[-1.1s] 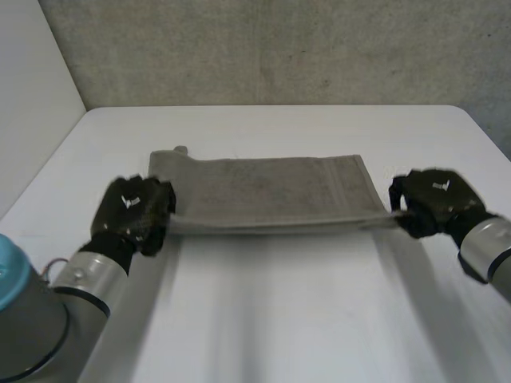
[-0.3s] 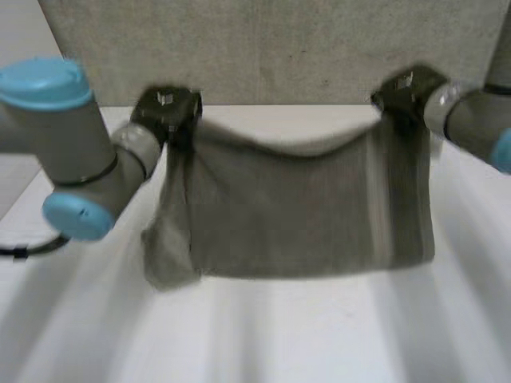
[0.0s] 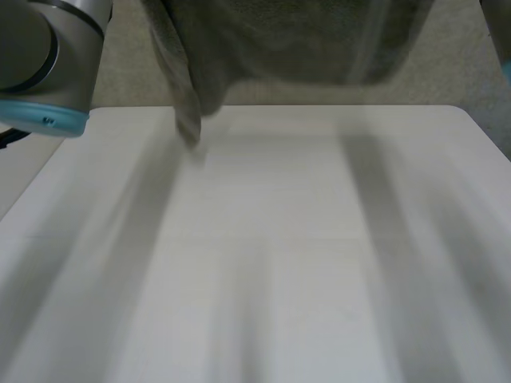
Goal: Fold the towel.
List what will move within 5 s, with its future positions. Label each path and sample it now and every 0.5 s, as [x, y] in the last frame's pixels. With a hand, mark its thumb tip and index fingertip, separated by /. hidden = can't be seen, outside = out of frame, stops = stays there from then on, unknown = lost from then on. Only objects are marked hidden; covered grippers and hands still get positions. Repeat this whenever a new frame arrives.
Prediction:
grey towel: [279, 24] [252, 188] [262, 200] [262, 204] [262, 204] [262, 202] [269, 215] [274, 234] [272, 124] [274, 119] [279, 238]
left robot hand: outside [172, 223]/[182, 204] [165, 236]/[189, 161] [161, 237]/[187, 180] [132, 254]/[160, 213] [131, 233]/[148, 210] [113, 244]/[126, 229] [109, 244]/[123, 227] [93, 109]/[103, 92] [85, 124]/[95, 107] [105, 279]/[120, 263]
right robot hand: outside [370, 211]/[356, 194] [399, 231]/[386, 214] [398, 244]/[385, 228] [398, 244]/[385, 228] [401, 236]/[388, 220] [440, 229]/[425, 214] [453, 228]/[434, 214] [452, 109]/[440, 93] [468, 117]/[454, 100] [468, 260]/[444, 247]

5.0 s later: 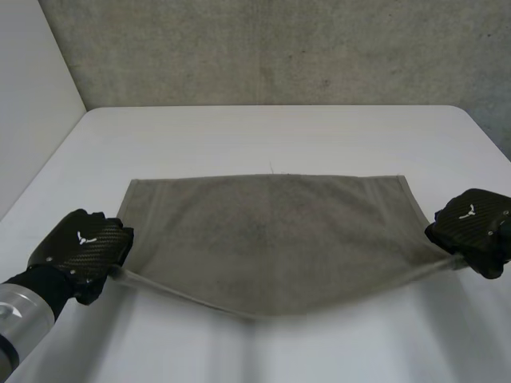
grey towel: [279, 238] [275, 217] [271, 214] [296, 219] [321, 223] [346, 228] [287, 228] [287, 228] [267, 216] [262, 230] [262, 230]
left robot hand: [105, 279]/[120, 263] [129, 199]/[143, 183] [148, 201]/[173, 142] [148, 202]/[165, 136] [148, 202]/[157, 129] [148, 203]/[149, 123] [152, 207]/[154, 127] [161, 208]/[164, 128] [161, 208]/[164, 128] [191, 217]/[198, 139] [228, 214]/[238, 135]
right robot hand: [468, 260]/[444, 247] [414, 176]/[396, 157] [420, 193]/[393, 142] [450, 189]/[430, 148] [480, 186]/[466, 154] [509, 182]/[503, 160] [217, 257]/[203, 239] [361, 271]/[341, 239] [224, 264]/[209, 248] [260, 236]/[237, 183] [305, 213]/[286, 139]

